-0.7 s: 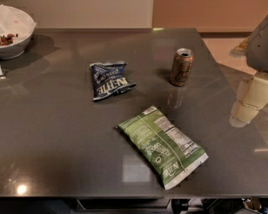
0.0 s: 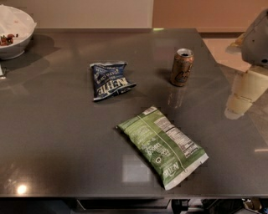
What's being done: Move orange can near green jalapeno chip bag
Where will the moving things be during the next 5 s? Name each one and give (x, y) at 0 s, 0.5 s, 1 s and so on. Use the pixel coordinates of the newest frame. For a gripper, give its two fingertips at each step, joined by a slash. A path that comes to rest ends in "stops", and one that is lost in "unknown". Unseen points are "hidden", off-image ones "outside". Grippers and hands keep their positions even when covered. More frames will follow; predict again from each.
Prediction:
orange can: (182, 67) (182, 67) (182, 67) (182, 67) (182, 67) (182, 67) (182, 68) (181, 68) (181, 69) (182, 72) (186, 80)
robot gripper: (229, 115)/(228, 50) (217, 102)/(219, 46) (207, 91)/(211, 42) (197, 82)/(205, 39) (189, 77)/(199, 39) (184, 74)/(195, 41) (182, 72)/(191, 45) (180, 69)/(188, 49) (179, 70)/(186, 51) (179, 76)/(187, 54) (180, 87)/(189, 61)

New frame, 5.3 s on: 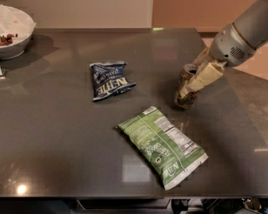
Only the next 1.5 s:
orange can: (188, 87) (190, 96) (190, 103) (192, 104)
robot gripper: (182, 94)/(191, 66) (185, 103)/(192, 75) (186, 109)/(191, 81) (195, 116)/(194, 72)

